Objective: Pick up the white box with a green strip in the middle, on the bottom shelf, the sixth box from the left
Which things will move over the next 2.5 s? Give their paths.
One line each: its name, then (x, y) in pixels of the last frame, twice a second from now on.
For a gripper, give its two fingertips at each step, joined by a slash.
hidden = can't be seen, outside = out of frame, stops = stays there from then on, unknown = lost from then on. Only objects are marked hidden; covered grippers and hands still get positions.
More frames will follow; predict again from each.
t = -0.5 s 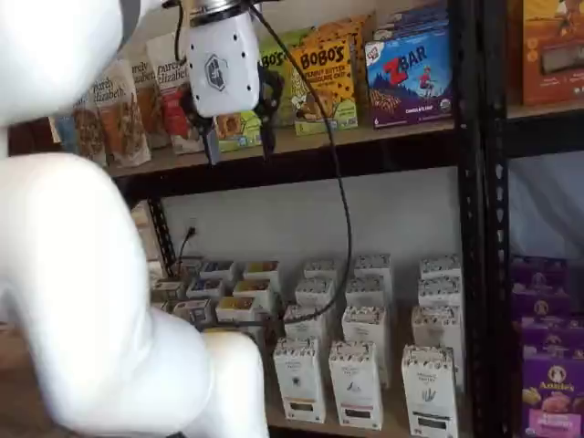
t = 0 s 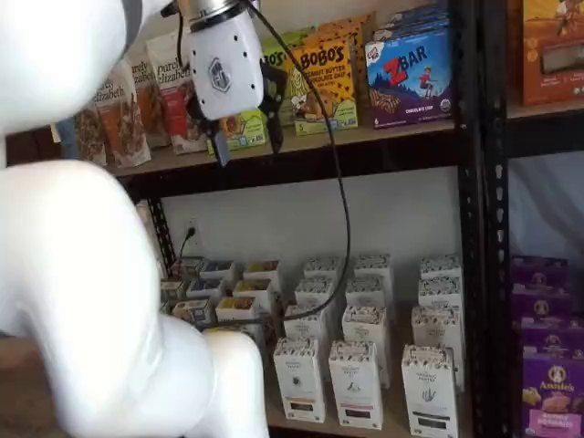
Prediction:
gripper: (226, 157)/(274, 145) (246, 184)/(293, 174) (271, 232)/(315, 224) (292, 279)/(334, 272) (302, 318)/(342, 315) (327, 338)/(366, 334)

